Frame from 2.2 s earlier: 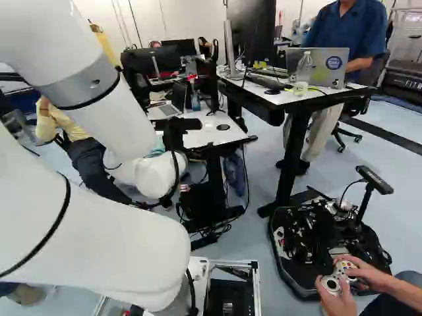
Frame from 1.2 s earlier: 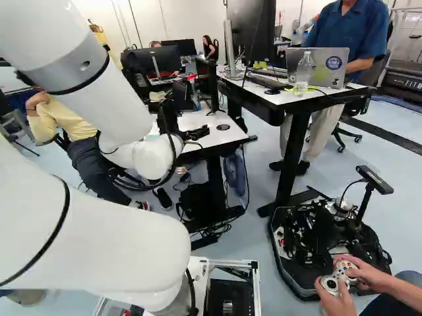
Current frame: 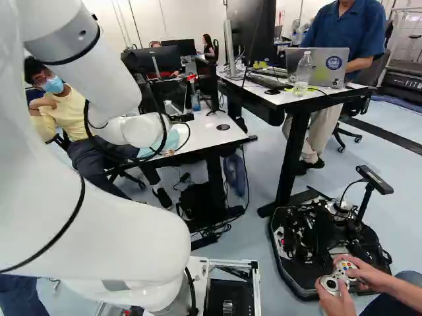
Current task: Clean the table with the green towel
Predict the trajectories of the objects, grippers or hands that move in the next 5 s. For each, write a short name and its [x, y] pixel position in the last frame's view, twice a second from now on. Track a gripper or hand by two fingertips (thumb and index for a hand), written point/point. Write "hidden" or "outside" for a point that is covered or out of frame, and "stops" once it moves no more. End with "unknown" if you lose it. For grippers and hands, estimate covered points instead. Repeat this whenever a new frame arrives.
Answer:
robot's right gripper: [162, 120]/[190, 117] [158, 122]/[186, 119] [154, 127]/[182, 124] [152, 130]/[178, 127] [148, 128]/[174, 125] [145, 126]/[170, 123] [143, 126]/[168, 123] [145, 129]/[170, 126] stops

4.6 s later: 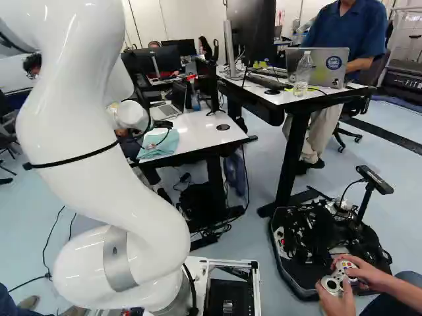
hand on the left: [345, 278]/[319, 280] [345, 278]/[319, 280] [342, 281]/[319, 279] [339, 283]/[320, 279] [338, 285]/[320, 278] stops
robot's right gripper: [146, 131]/[171, 128] [146, 132]/[171, 129] [147, 135]/[172, 132] [147, 138]/[172, 135] [147, 141]/[172, 137] [147, 144]/[171, 138] [147, 145]/[171, 139] [147, 145]/[171, 139] [148, 144]/[171, 139] [151, 144]/[168, 139] [154, 143]/[165, 140]

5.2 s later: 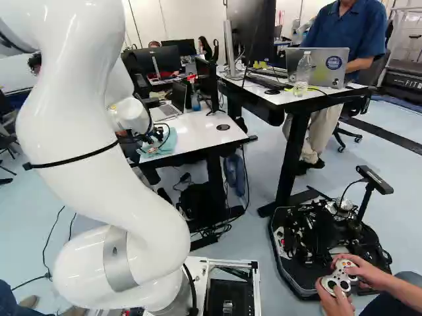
green towel: [158, 143] [158, 142] [158, 142] [158, 142] [158, 143] [159, 142] [158, 140] [157, 134] [156, 128] [155, 122] [156, 118]
hand on the left: [336, 286]/[319, 278] [336, 286]/[319, 278] [335, 286]/[319, 279] [341, 282]/[319, 280] stops
robot's right gripper: [156, 142]/[164, 140] [158, 141]/[161, 141] [159, 141]/[160, 141] [159, 141]/[160, 141] [158, 137]/[159, 137] [159, 136]/[161, 136] [160, 129]/[162, 129] [159, 122]/[160, 122] [157, 115]/[158, 115] [156, 108]/[158, 108] [158, 104]/[159, 104]

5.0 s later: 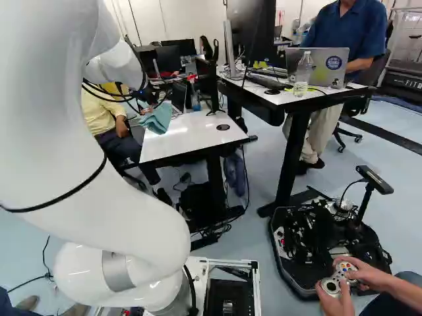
green towel: [156, 118] [158, 113] [161, 108] [164, 105] [171, 103] [177, 103] [182, 104] [185, 104] [189, 107] [190, 109] [191, 113]
robot's right gripper: [158, 104]/[159, 104] [161, 99]/[163, 99] [163, 94]/[164, 94] [167, 90]/[168, 90] [173, 89]/[175, 89] [179, 90]/[180, 89] [185, 92]/[186, 92] [187, 92]/[188, 92] [191, 95]/[192, 95] [192, 98]/[193, 98] [193, 100]/[194, 100]

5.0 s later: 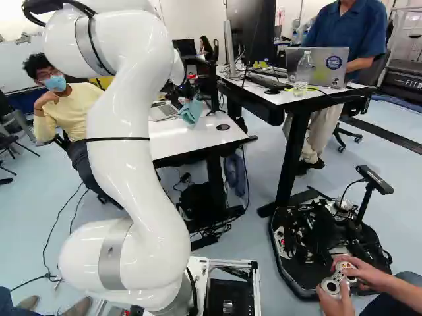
green towel: [191, 113] [191, 116] [191, 118] stops
robot's right gripper: [193, 100]/[194, 100] [193, 105]/[194, 104] [194, 110]/[195, 110] [194, 113]/[195, 113] [194, 114]/[195, 114] [195, 116]/[195, 116] [195, 118]/[196, 117] [195, 120]/[196, 120] [194, 120]/[195, 120] [192, 118]/[193, 118] [194, 115]/[194, 115]

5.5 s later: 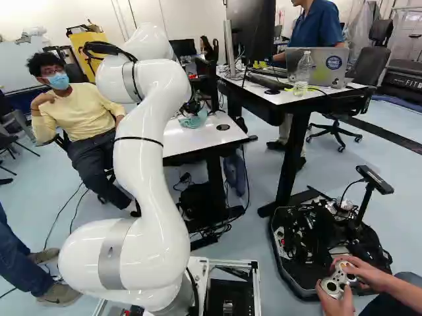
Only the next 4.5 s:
hand on the left: [347, 285]/[319, 280] [343, 286]/[319, 280] [340, 281]/[318, 281] [347, 284]/[318, 281] [347, 286]/[319, 280] [338, 284]/[318, 282] [341, 285]/[318, 282] [343, 285]/[318, 282] [345, 284]/[319, 282] [347, 285]/[320, 281]
robot's right gripper: [197, 116]/[198, 116] [195, 119]/[196, 119] [191, 118]/[192, 118] [197, 116]/[198, 116] [199, 118]/[200, 118] [193, 120]/[194, 119] [193, 118]/[194, 118] [192, 115]/[193, 115] [191, 110]/[192, 110] [189, 105]/[190, 105]

